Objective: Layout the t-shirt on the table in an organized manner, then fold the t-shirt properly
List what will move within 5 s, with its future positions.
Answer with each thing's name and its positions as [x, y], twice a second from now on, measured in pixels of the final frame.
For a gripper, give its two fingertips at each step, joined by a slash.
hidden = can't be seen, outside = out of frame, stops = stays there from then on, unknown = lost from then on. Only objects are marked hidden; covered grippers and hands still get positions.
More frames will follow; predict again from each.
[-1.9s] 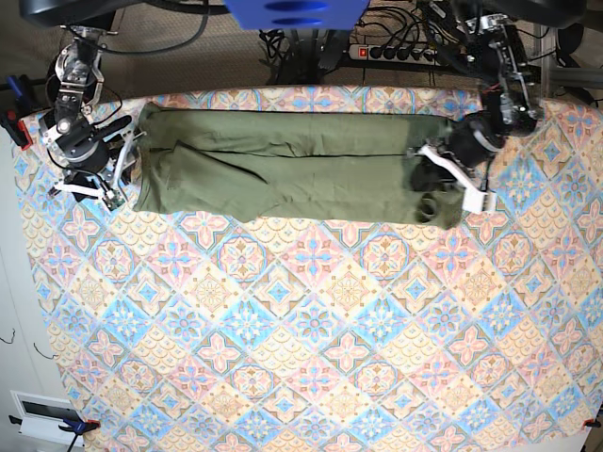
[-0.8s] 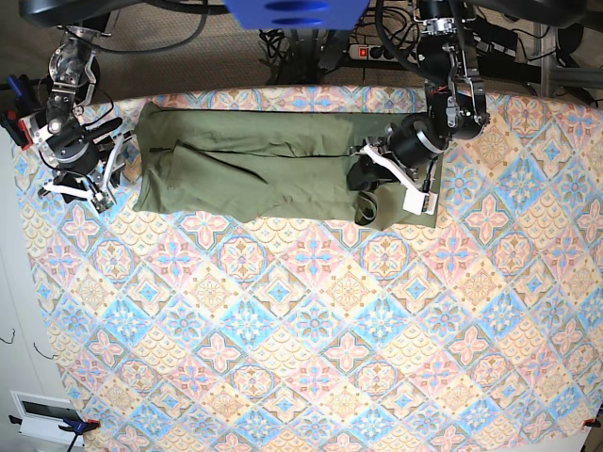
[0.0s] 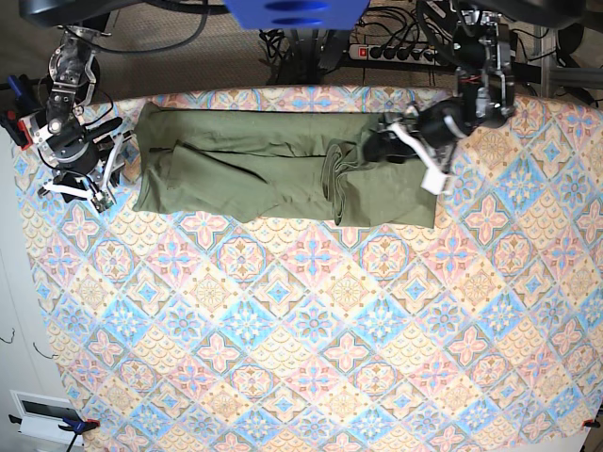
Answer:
olive green t-shirt: [289, 166] [289, 166] [289, 166] [289, 166] [289, 166] [289, 166] [274, 169] [248, 178] [243, 186] [271, 183] [292, 181]
robot's left gripper: [382, 151]/[363, 148] [335, 140]/[317, 131] [400, 174]/[388, 171] [406, 167]/[393, 164] [407, 167]/[395, 164] [407, 167]/[395, 165] [408, 168]/[395, 165] [407, 169]/[395, 166] [400, 173]/[399, 172] [401, 171]/[400, 171] [392, 157]/[391, 157]
robot's right gripper: [109, 176]/[89, 188] [110, 176]/[91, 187] [123, 165]/[103, 175] [142, 170]/[123, 177] [162, 148]/[145, 153] [186, 154]/[171, 157] [199, 149]/[195, 151] [133, 190]/[130, 190] [122, 209]/[119, 210] [198, 195]/[195, 198] [270, 190]/[267, 193]

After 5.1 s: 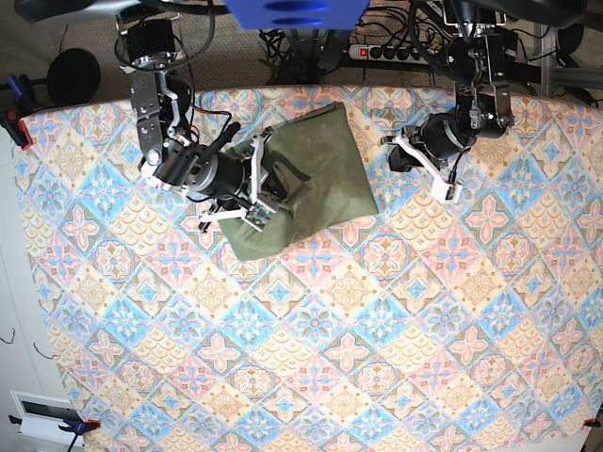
olive green t-shirt: [295, 181] [308, 181] [308, 180] [307, 180] [307, 179] [307, 177] [310, 175] [313, 171] [316, 170] [315, 173] [309, 177]
robot's left gripper: [390, 157]/[389, 157] [363, 160]/[362, 160] [361, 161]/[360, 161] [361, 153]/[360, 153] [368, 153]/[367, 153] [384, 149]/[383, 149] [384, 141]/[383, 140] [378, 125]/[377, 125] [333, 128]/[332, 127] [344, 155]/[343, 155] [330, 212]/[330, 212]
robot's right gripper: [275, 188]/[273, 191] [317, 175]/[315, 178] [329, 179]/[319, 200] [266, 220]/[262, 226] [333, 144]/[332, 150] [332, 177]/[330, 183] [348, 178]/[346, 185] [343, 229]/[340, 234] [285, 238]/[282, 243] [261, 235]/[259, 239] [217, 208]/[215, 213]

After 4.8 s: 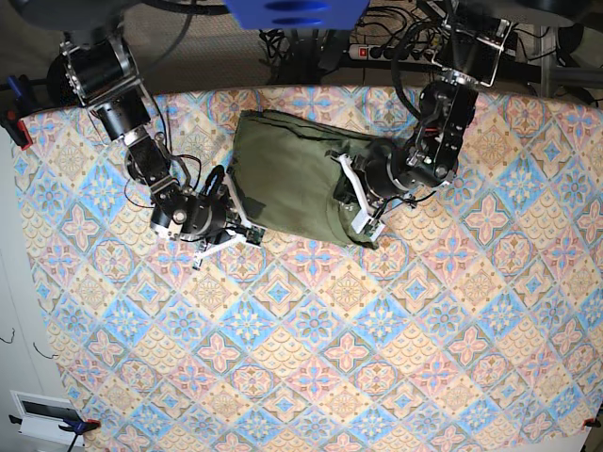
olive green t-shirt: [312, 176] [304, 178] [301, 182] [301, 182] [291, 200] [275, 212] [272, 219] [274, 220] [274, 220] [274, 220] [237, 231]
robot's left gripper: [341, 185]/[340, 184] [324, 232]/[323, 231] [352, 161]/[351, 161] [350, 163]/[349, 162] [337, 206]/[336, 205] [294, 240]/[293, 239] [375, 258]/[374, 257] [423, 225]/[422, 225] [421, 204]/[420, 204] [414, 195]/[413, 195] [414, 197]/[413, 197]
robot's right gripper: [232, 218]/[230, 223] [201, 203]/[199, 208] [199, 222]/[196, 225] [228, 220]/[226, 223] [210, 188]/[208, 191] [171, 193]/[169, 196] [228, 170]/[226, 173] [299, 185]/[296, 188] [313, 191]/[311, 194] [338, 189]/[336, 191] [280, 206]/[280, 206]

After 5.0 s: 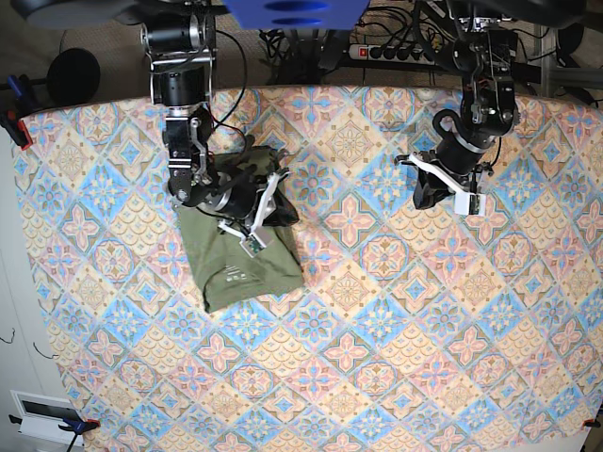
olive green t-shirt: [237, 231] [164, 242] [157, 238] stops
robot's left gripper: [414, 197]/[413, 197] [414, 197]/[413, 197] [414, 198]/[413, 198] [413, 198]/[412, 198] [418, 151]/[417, 150] [432, 80]/[431, 79] [435, 32]/[434, 32] [407, 10]/[406, 10] [391, 14]/[390, 14] [377, 25]/[376, 25] [362, 44]/[361, 43]
robot's right gripper: [280, 206]/[280, 206] [211, 236]/[211, 236] [207, 216]/[206, 216] [206, 195]/[205, 195] [162, 135]/[162, 136] [126, 69]/[125, 70] [136, 3]/[136, 3] outside outside [252, 11]/[252, 11] [264, 26]/[264, 26]

